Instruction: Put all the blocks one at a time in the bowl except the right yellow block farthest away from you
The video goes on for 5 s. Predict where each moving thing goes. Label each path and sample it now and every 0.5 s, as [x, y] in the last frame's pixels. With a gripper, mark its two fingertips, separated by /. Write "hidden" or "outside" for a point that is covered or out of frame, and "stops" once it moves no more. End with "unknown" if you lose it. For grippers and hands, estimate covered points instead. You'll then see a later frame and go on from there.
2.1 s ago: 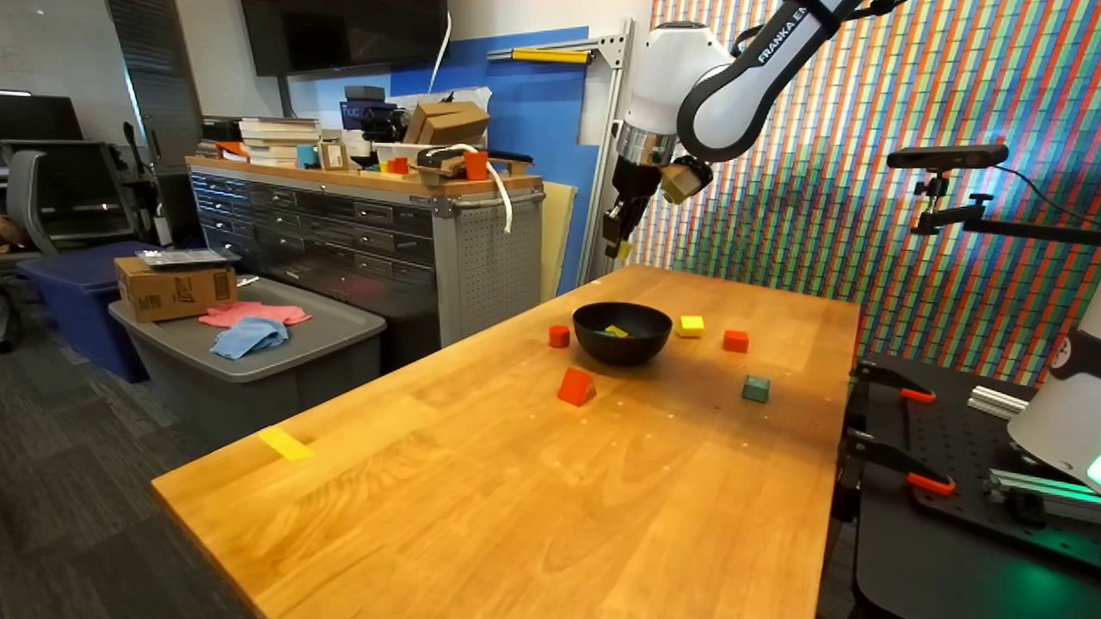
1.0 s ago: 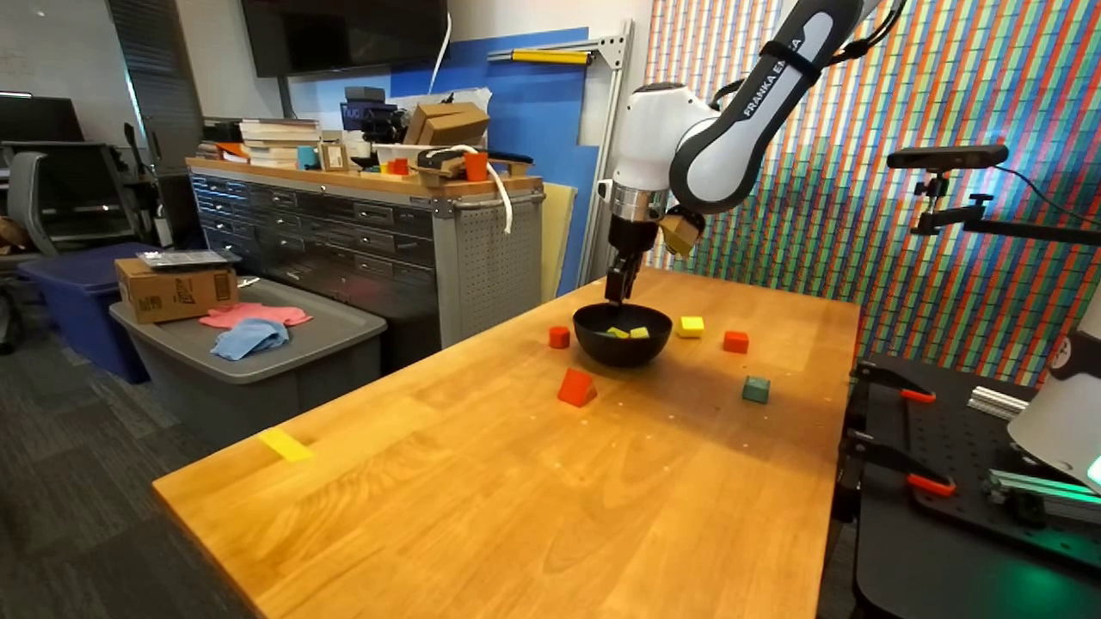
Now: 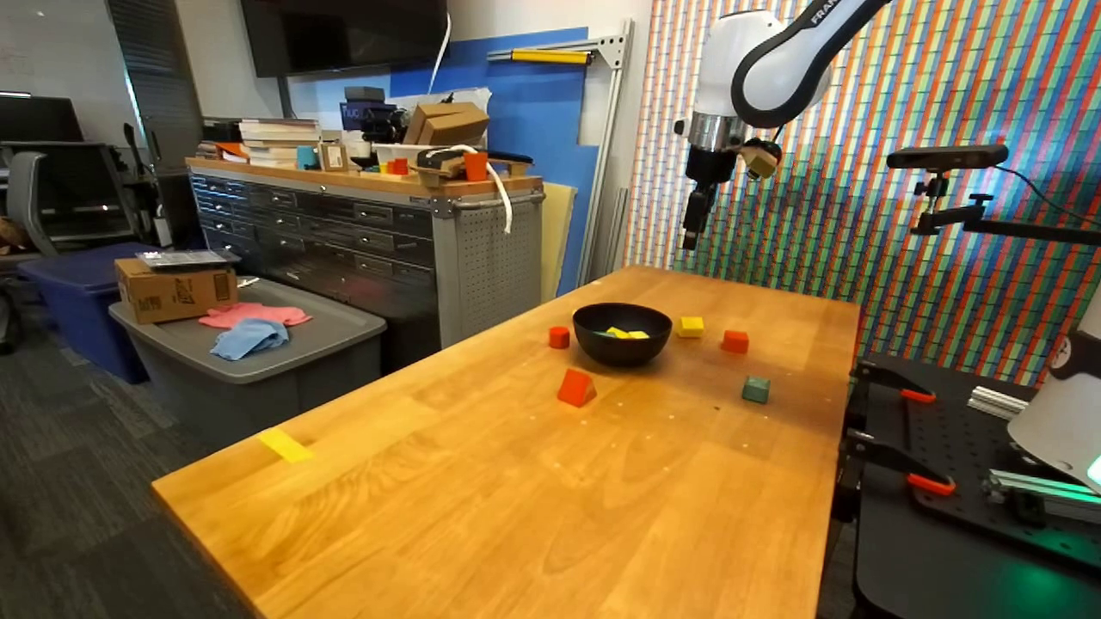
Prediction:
yellow cube: [690, 327] [690, 327] [690, 327] [690, 327] [687, 318] [672, 279] [642, 251] [629, 291] [621, 320] [613, 321] [604, 321]
gripper: [698, 232]/[690, 248] [696, 262]/[686, 280] [697, 289]/[691, 310] [698, 313]/[693, 333] [690, 325]/[687, 336] [675, 274]/[673, 285] [639, 239]/[636, 252] [632, 287]/[631, 300] [631, 268]/[628, 289] [671, 222]/[666, 238] [698, 226]/[693, 242]

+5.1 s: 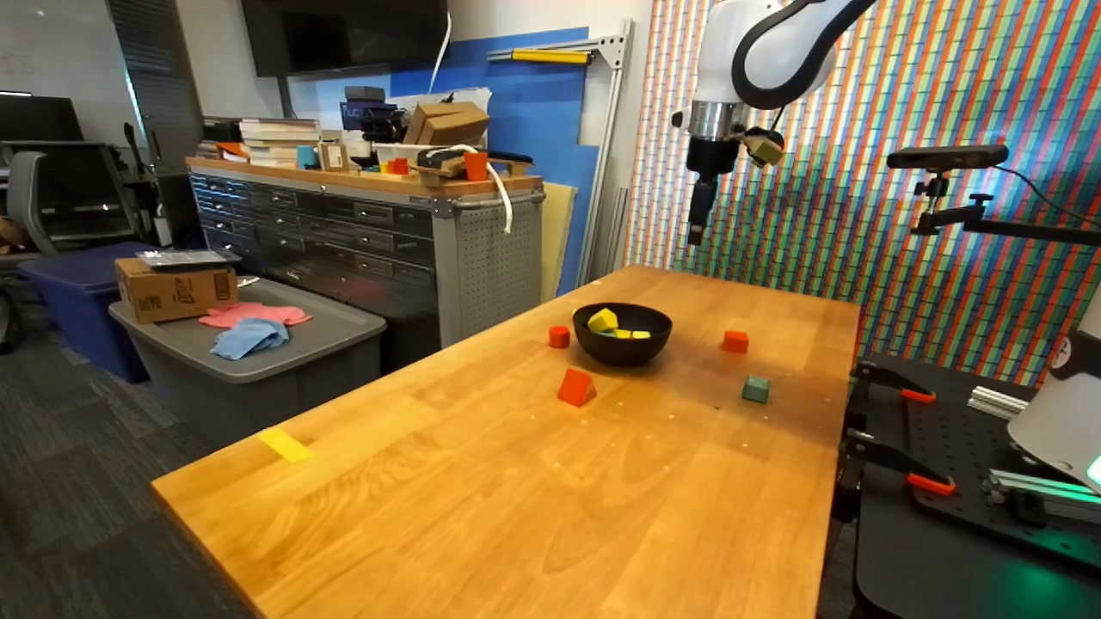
red cube: [735, 342] [735, 342] [735, 342] [735, 342] [735, 342] [731, 340] [731, 340] [730, 338] [735, 334] [739, 330] [703, 296]
gripper: [700, 228]/[695, 244] [748, 276]/[749, 293] [774, 314]/[767, 329] [757, 322]/[745, 337] [756, 342]/[748, 355] [750, 349]/[747, 352] [756, 336]/[748, 351] [749, 323]/[736, 345] [737, 331]/[728, 348] [740, 332]/[735, 343] [703, 295]/[700, 306]

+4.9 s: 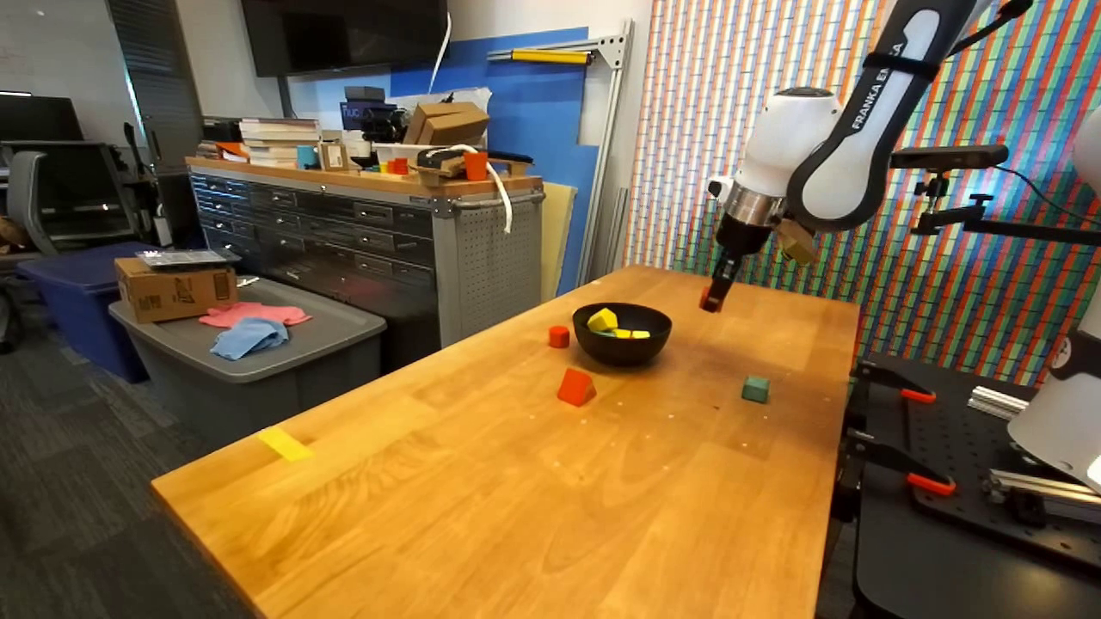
red cube: [712, 299] [645, 282] [624, 337] stops
gripper: [713, 299]/[710, 311] [644, 275]/[641, 287] [637, 270]/[631, 287] [664, 252]/[656, 272] [693, 261]/[685, 278] [745, 318]/[744, 330] [725, 333]/[720, 350] [736, 380]/[733, 414] [745, 386]/[739, 422] [740, 394]/[736, 411] [735, 393]/[732, 406]

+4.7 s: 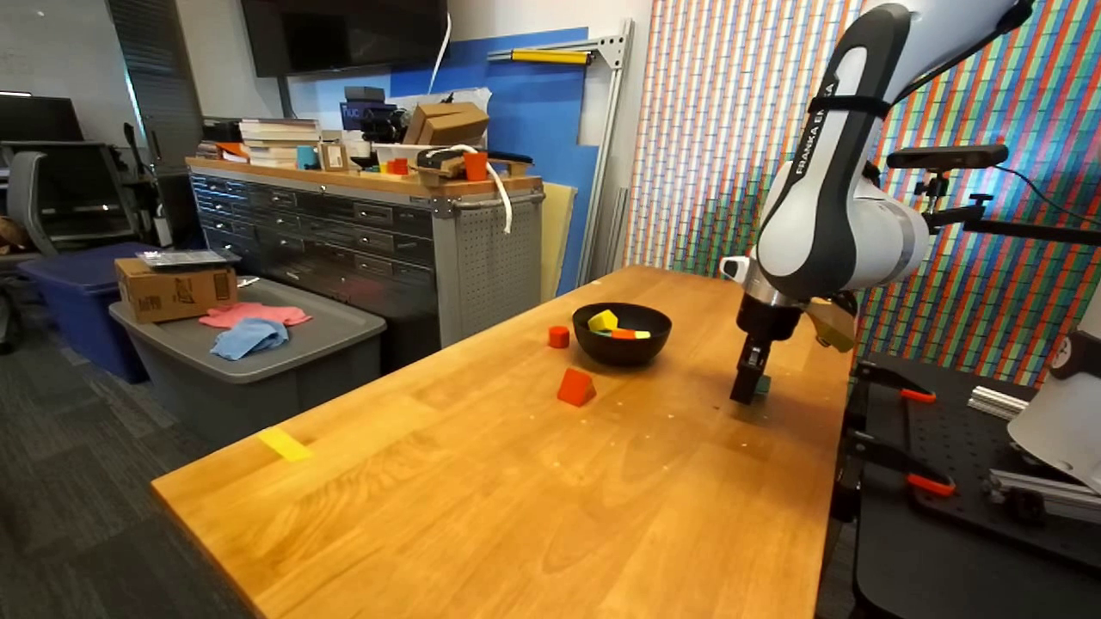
green cube: [757, 385] [744, 374] [718, 341] [660, 277] [622, 231] [612, 236] [616, 268] [624, 305] [628, 327] stops
gripper: [740, 395]/[737, 408] [728, 389]/[725, 401] [703, 353]/[698, 365] [646, 289]/[640, 298] [614, 245]/[610, 252] [606, 253]/[603, 259] [607, 284]/[604, 289] [612, 288]/[608, 298] [604, 278]/[599, 292] [599, 282]/[594, 297] [563, 285]/[550, 299]

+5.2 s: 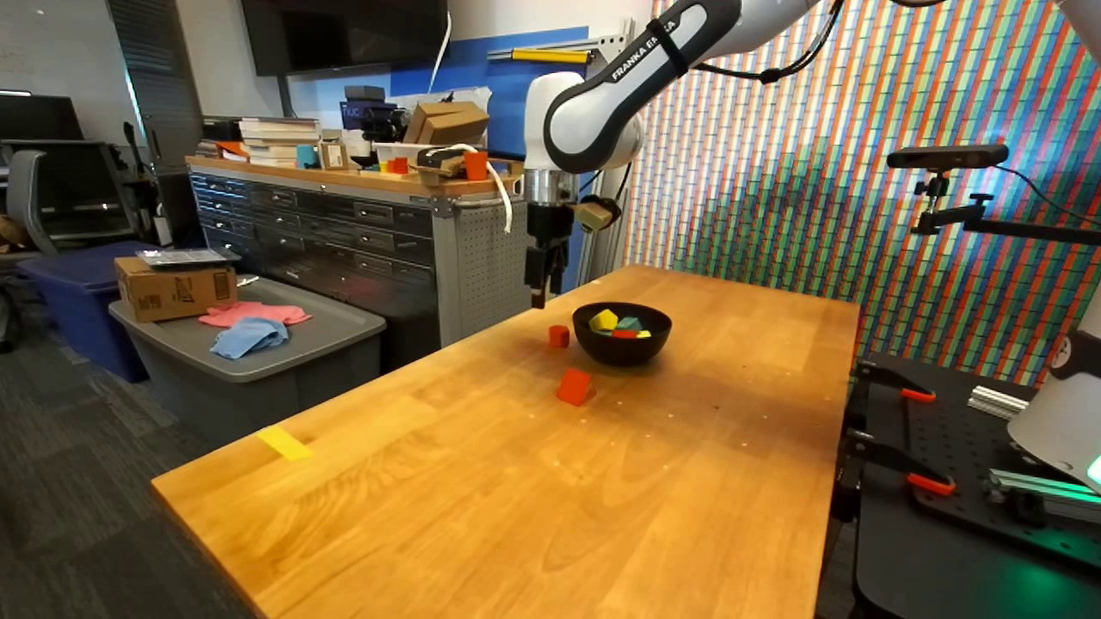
red cylinder block: [559, 337] [559, 337] [559, 337] [559, 337] [560, 336] [557, 324] [560, 273] [601, 286] [592, 328] stops
gripper: [557, 294]/[541, 308] [553, 308]/[534, 327] [568, 305]/[549, 324] [572, 315]/[554, 333] [570, 332]/[558, 345] [564, 328]/[556, 337] [565, 270]/[558, 277] [610, 289]/[605, 296] [627, 290]/[617, 302] [634, 259]/[625, 271] [633, 267]/[624, 278]

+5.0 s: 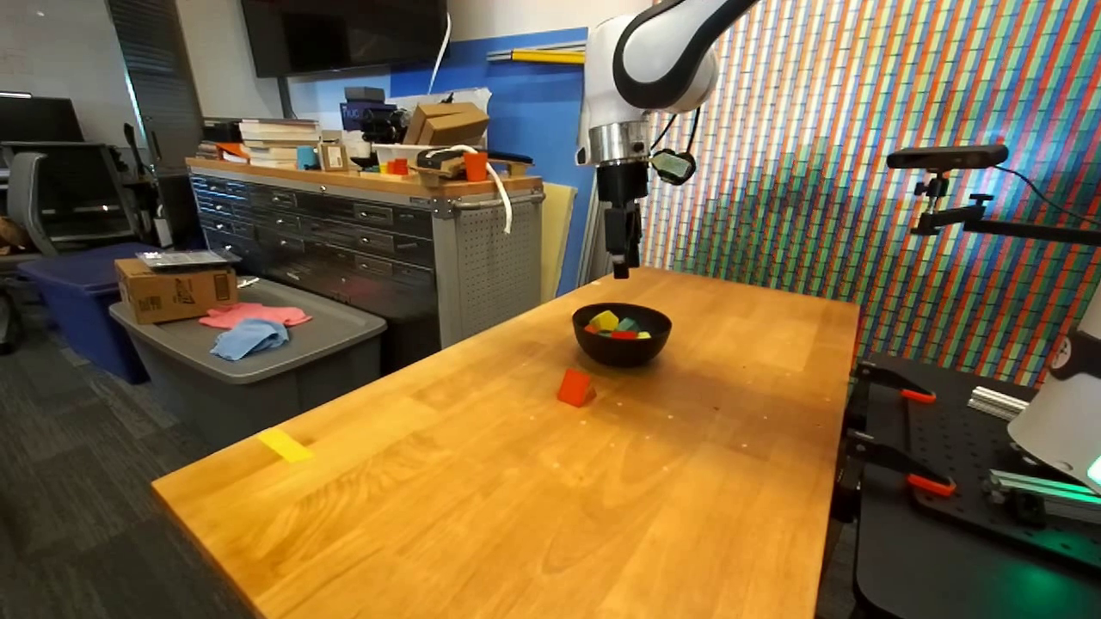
red triangular block: [576, 387] [576, 387] [576, 387] [576, 387] [576, 387] [569, 387] [557, 387] stops
gripper: [633, 267]/[624, 278] [596, 302]/[579, 315] [587, 323]/[567, 347] [593, 350]/[574, 377] [594, 370]/[575, 397] [588, 388]/[578, 403] [571, 377]/[566, 383] [585, 360]/[579, 379] [585, 355]/[571, 383] [588, 361]/[571, 389] [568, 374]/[549, 400]

